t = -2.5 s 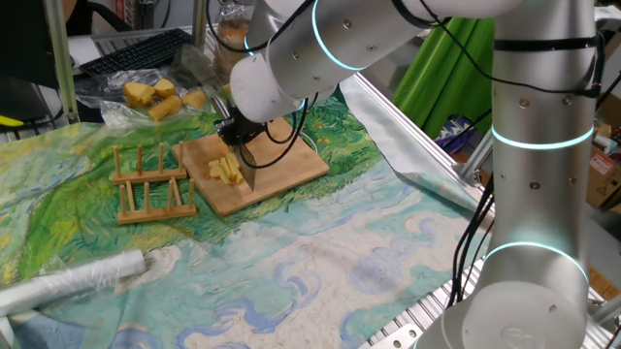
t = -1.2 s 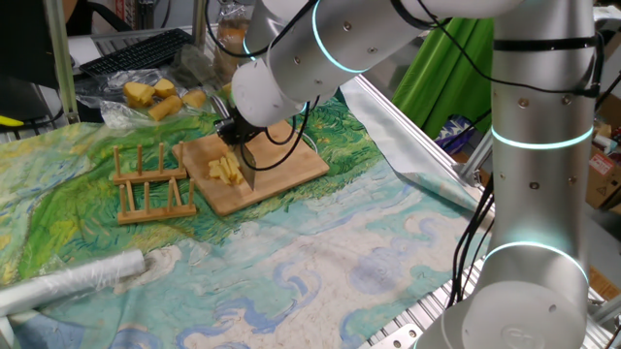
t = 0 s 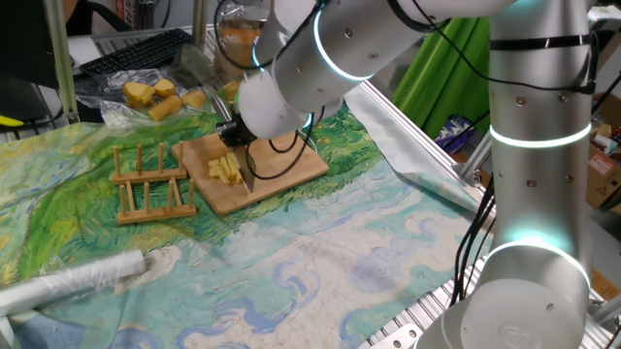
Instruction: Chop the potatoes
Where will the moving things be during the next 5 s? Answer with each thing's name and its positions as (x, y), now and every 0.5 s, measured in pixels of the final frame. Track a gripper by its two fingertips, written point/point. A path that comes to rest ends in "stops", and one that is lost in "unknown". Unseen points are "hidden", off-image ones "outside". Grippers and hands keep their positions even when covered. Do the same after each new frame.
steel kitchen knife: (237, 149) (238, 145) (239, 141) (241, 139) (243, 136) (244, 135) (244, 136) (242, 148) (242, 150) (245, 143) (247, 135)
gripper: (230, 149)/(231, 149) (230, 146)/(231, 146) (231, 144)/(232, 144) (234, 138)/(234, 138) (236, 137)/(237, 137) (237, 138)/(237, 138) (237, 138)/(238, 138) (235, 150)/(236, 150) (236, 150)/(236, 150) (237, 145)/(237, 145) (238, 137)/(238, 137)

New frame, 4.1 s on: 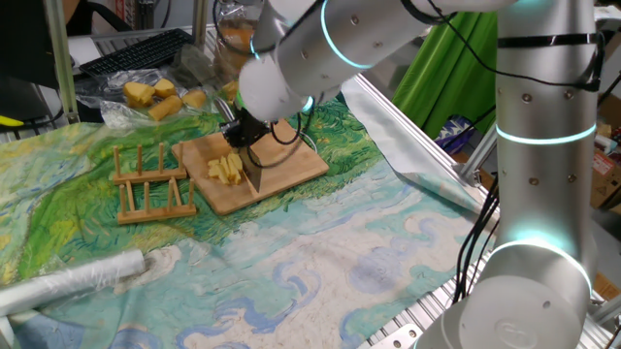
steel kitchen knife: (242, 150) (245, 141) (245, 135) (233, 134) (221, 134) (203, 133) (192, 136) stops
gripper: (236, 150)/(236, 150) (239, 143)/(239, 143) (236, 137)/(236, 137) (228, 137)/(228, 137) (215, 137)/(216, 136) (198, 136)/(199, 136) (185, 137)/(185, 137) stops

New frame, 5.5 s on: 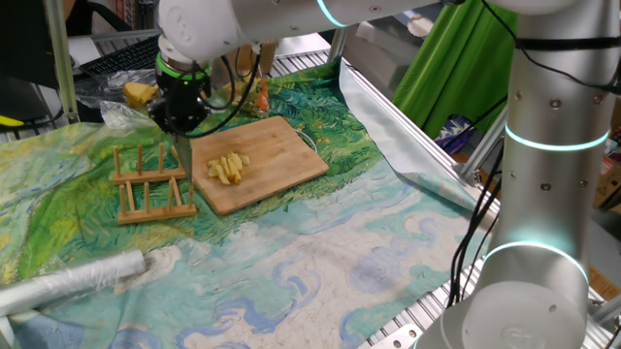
steel kitchen knife: (179, 139) (177, 143) (172, 155) (171, 162) (172, 165) (171, 165) (170, 164) stops
gripper: (174, 142)/(175, 142) (171, 151)/(171, 151) (170, 158)/(170, 158) (169, 164)/(169, 164) (168, 166)/(169, 166) (168, 168)/(169, 168) (166, 167)/(169, 167) (161, 163)/(177, 162) (167, 152)/(184, 151) (181, 142)/(199, 140) (205, 138)/(221, 135)

